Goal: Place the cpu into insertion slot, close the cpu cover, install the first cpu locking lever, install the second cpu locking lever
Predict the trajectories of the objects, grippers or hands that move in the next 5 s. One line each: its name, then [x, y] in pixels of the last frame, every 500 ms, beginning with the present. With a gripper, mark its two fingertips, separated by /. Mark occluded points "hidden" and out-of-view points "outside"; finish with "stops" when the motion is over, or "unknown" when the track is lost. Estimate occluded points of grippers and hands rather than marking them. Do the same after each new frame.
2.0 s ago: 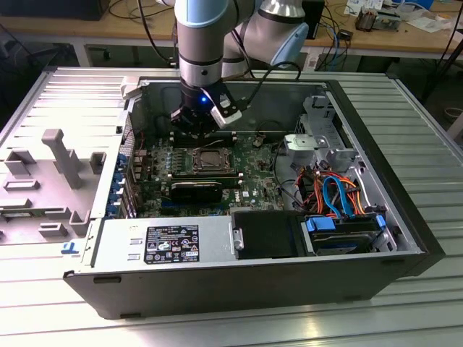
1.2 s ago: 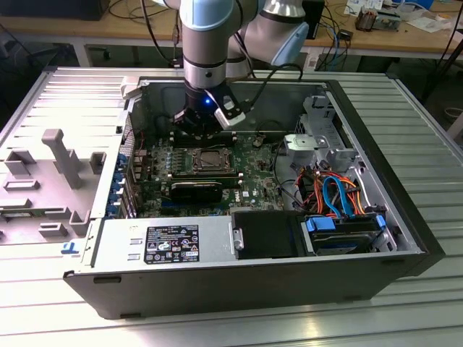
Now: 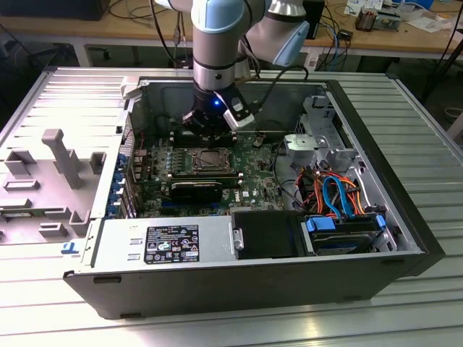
gripper: [211, 146]/[211, 146] [214, 146]/[214, 146] [218, 146]/[217, 146] [220, 146]/[219, 146] [220, 145]/[219, 145] [220, 144]/[219, 144] [220, 141]/[220, 141] [220, 142]/[220, 142] [221, 147]/[220, 147] stops

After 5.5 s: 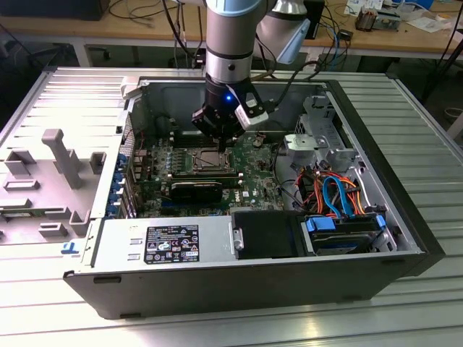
gripper: [222, 149]/[222, 149] [222, 149]/[222, 149] [222, 149]/[222, 149] [222, 150]/[222, 150] [223, 157]/[222, 157] [223, 161]/[223, 161] [223, 165]/[223, 165] [213, 163]/[213, 164] [205, 165]/[205, 165] [201, 167]/[201, 167] [196, 169]/[195, 169]

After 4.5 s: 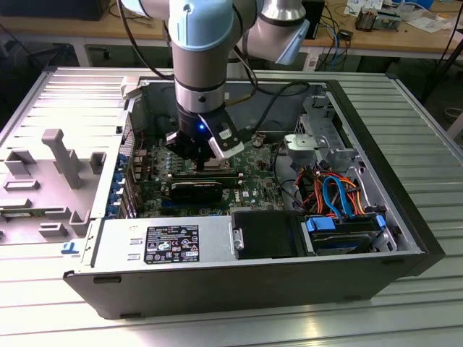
gripper: [201, 167]/[201, 167] [196, 169]/[195, 169] [192, 170]/[192, 170] [191, 171]/[190, 171] [190, 172]/[189, 172] [190, 170]/[189, 170] [190, 170]/[189, 170] [190, 171]/[190, 171] [190, 170]/[190, 171] [194, 167]/[193, 168] [204, 166]/[204, 166]

